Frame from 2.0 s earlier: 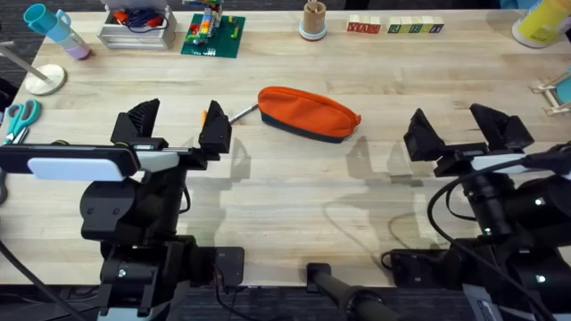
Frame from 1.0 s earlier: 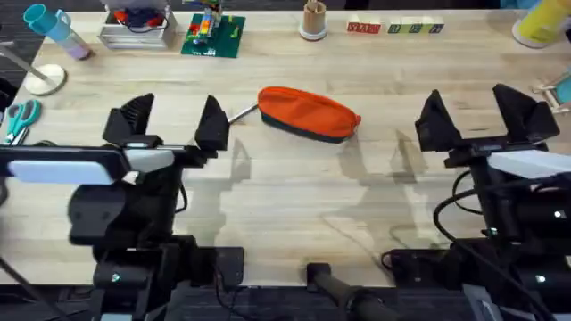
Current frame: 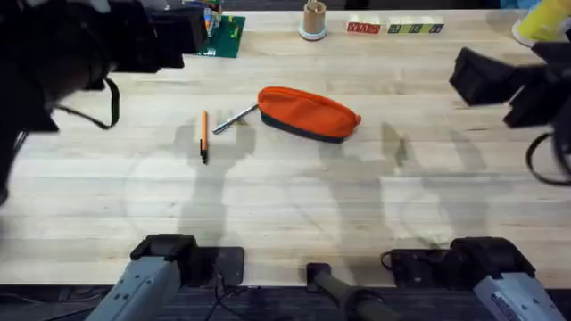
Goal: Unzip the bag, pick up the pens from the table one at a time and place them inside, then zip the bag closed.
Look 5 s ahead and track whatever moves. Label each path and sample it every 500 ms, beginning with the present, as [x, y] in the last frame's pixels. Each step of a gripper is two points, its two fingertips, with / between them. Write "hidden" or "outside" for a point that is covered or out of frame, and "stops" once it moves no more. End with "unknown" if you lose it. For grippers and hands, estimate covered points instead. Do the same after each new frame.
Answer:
robot's left gripper: [120, 19]/[186, 20] [148, 35]/[204, 36] [153, 43]/[207, 43] [182, 16]/[230, 45] [200, 5]/[235, 45] outside/[247, 32] [242, 11]/[253, 45] [264, 45]/[270, 75] [268, 54]/[269, 88] [271, 76]/[271, 104] [271, 82]/[271, 108]
robot's right gripper: [469, 49]/[536, 44] [446, 44]/[506, 40] [429, 52]/[484, 47] stops

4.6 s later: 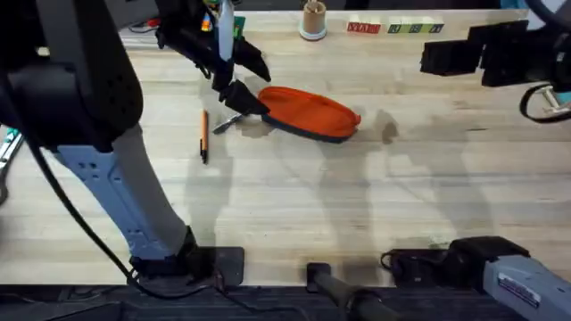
robot's left gripper: [271, 80]/[271, 107] [272, 81]/[271, 108] [275, 91]/[275, 92] stops
robot's right gripper: [429, 54]/[484, 50] [429, 54]/[484, 50] [429, 54]/[484, 50] [429, 54]/[484, 50] [429, 55]/[484, 50] [427, 64]/[482, 57] [429, 80]/[481, 41] [407, 122]/[434, 81] [396, 130]/[414, 89] [394, 121]/[412, 85] [385, 124]/[398, 93]

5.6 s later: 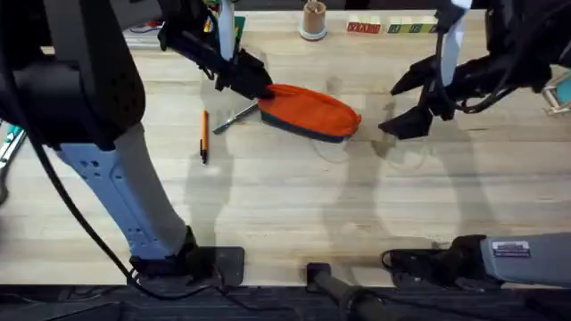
robot's right gripper: [380, 123]/[391, 92] [369, 127]/[377, 95] [358, 120]/[365, 86] [356, 130]/[360, 98] [353, 129]/[357, 97] [354, 114]/[354, 114] [358, 117]/[358, 117] [364, 115]/[364, 115] [363, 110]/[363, 110] [358, 100]/[358, 99] [353, 95]/[353, 95]

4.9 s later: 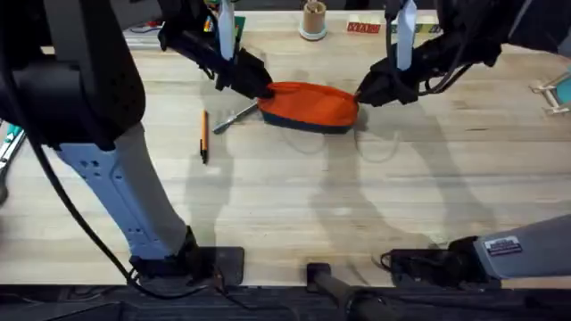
orange zippered pencil bag: [308, 107] [308, 107] [306, 107] [304, 108] [303, 109] [302, 110] stops
robot's right gripper: [355, 95]/[355, 95] [345, 96]/[345, 96] [328, 89]/[328, 89] [316, 89]/[316, 89] [306, 85]/[306, 85] [288, 81]/[288, 81] [281, 75]/[281, 75] [269, 73]/[269, 73] [265, 72]/[265, 72] [265, 73]/[265, 70] [246, 85]/[250, 37]

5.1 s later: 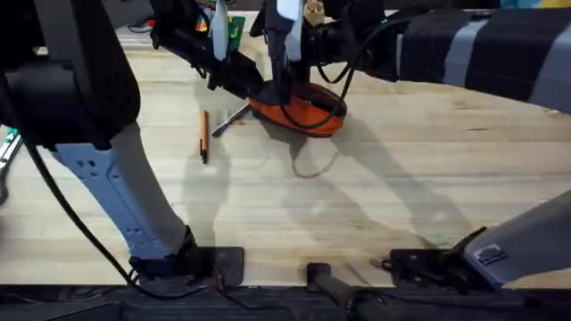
robot's left gripper: [268, 91]/[268, 91] [269, 90]/[269, 90] [270, 86]/[270, 93] [277, 76]/[276, 103] [263, 63]/[264, 87] [243, 40]/[247, 66] [219, 25]/[241, 42] outside/[213, 11] [172, 55]/[216, 89] [191, 95]/[228, 124] [196, 104]/[232, 130]
robot's right gripper: [247, 85]/[250, 37] [257, 102]/[260, 54] [292, 100]/[300, 49] [325, 89]/[339, 30] [339, 93]/[349, 55] [344, 74]/[344, 74] [352, 81]/[352, 80] [346, 88]/[346, 88] [344, 90]/[344, 90] [337, 98]/[337, 98] [330, 104]/[330, 104]

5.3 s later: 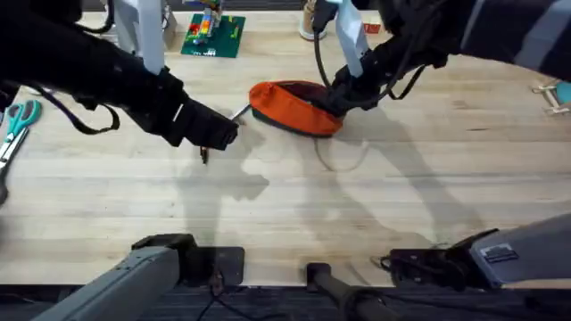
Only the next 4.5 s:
robot's left gripper: [196, 104]/[232, 130] [196, 104]/[232, 130] [196, 104]/[232, 130] [196, 103]/[233, 129] [202, 99]/[240, 120] [158, 86]/[209, 87] [176, 105]/[218, 101] [191, 113]/[228, 111] [187, 116]/[221, 117] [204, 117]/[211, 117]
robot's right gripper: [324, 102]/[324, 102] [318, 122]/[328, 90] [317, 122]/[328, 89] [321, 102]/[334, 61] [333, 87]/[351, 36] [344, 98]/[363, 45] [358, 110]/[380, 54] [375, 105]/[403, 43] stops

